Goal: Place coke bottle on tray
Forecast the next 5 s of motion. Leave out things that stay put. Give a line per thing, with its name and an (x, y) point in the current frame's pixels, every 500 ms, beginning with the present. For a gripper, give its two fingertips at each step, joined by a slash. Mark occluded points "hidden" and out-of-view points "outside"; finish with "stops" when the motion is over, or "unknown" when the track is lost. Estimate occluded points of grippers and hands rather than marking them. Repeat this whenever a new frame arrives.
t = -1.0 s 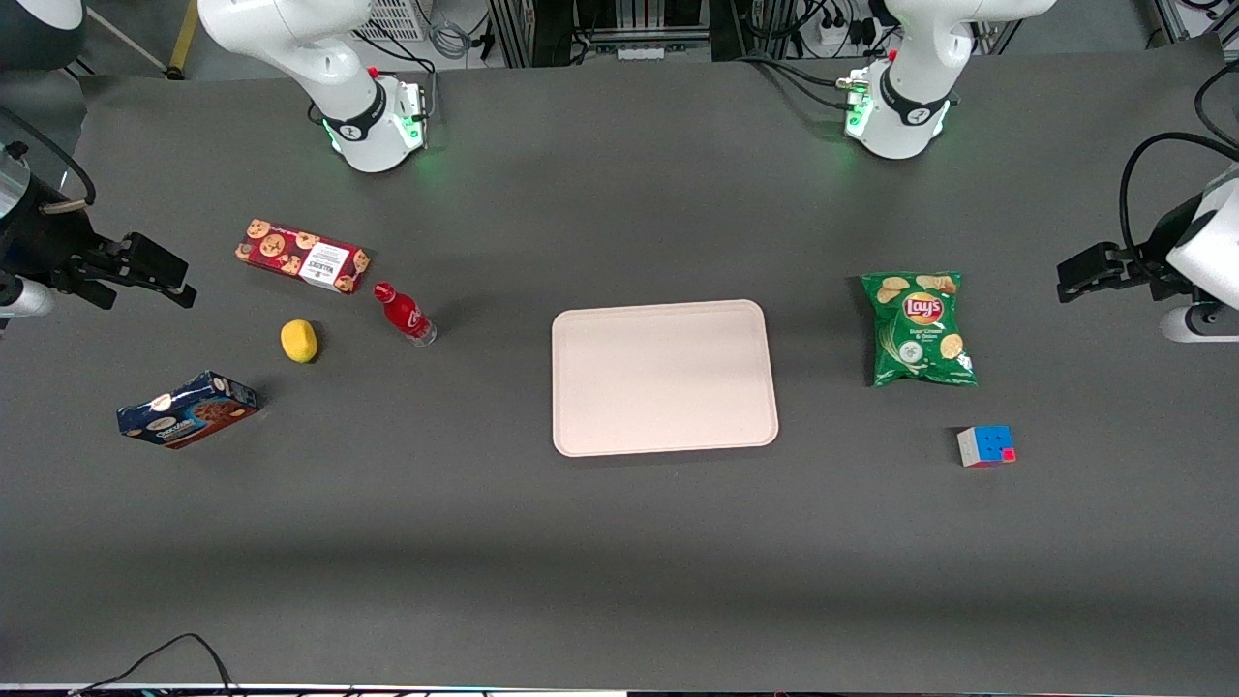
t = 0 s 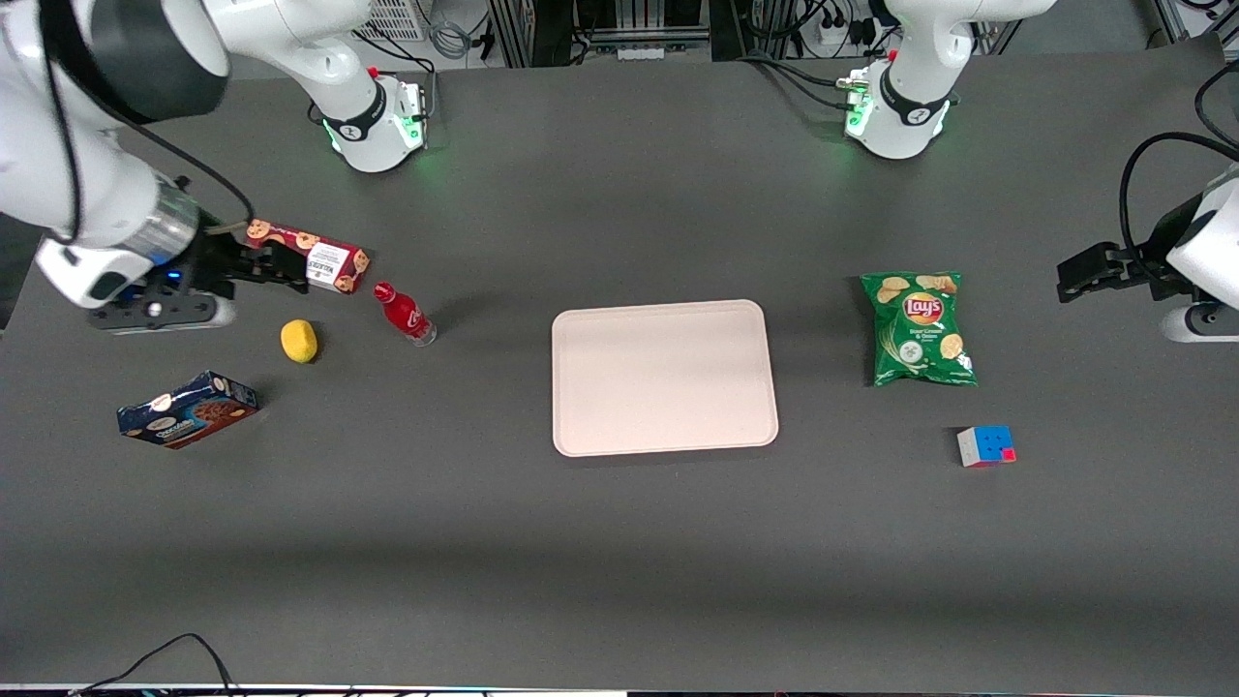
red coke bottle: (407, 316) (407, 316) (407, 316) (407, 316) (407, 316) (407, 317) (399, 314) (389, 305) (405, 320) (477, 339) (530, 361)
gripper: (237, 293)/(304, 287) (327, 271)/(386, 268) (359, 280)/(413, 276) (368, 290)/(421, 286) (371, 298)/(421, 295) (388, 301)/(408, 300) (380, 302)/(399, 300) (340, 269)/(363, 267) (354, 293)/(379, 290) (499, 324)/(524, 325) (568, 370)/(590, 372)

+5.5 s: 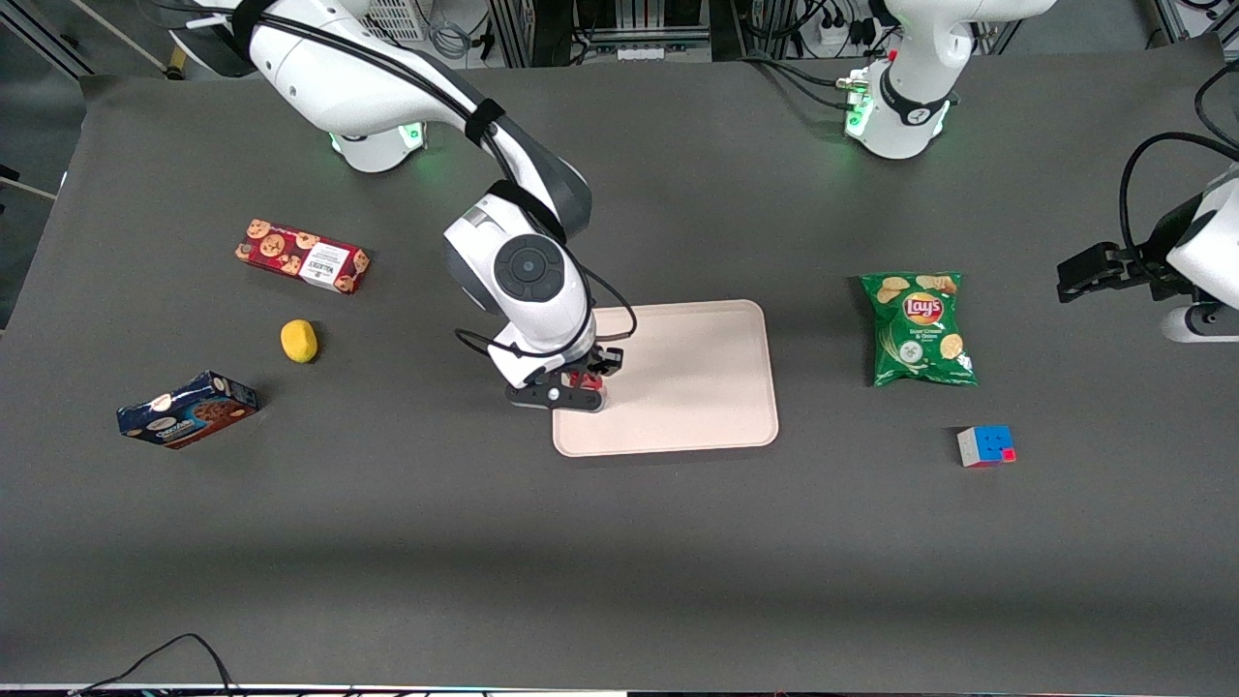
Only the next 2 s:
gripper: (576, 375)/(597, 377) (563, 375)/(612, 381) (481, 379)/(544, 389) (299, 355)/(369, 358) (155, 325)/(224, 325)

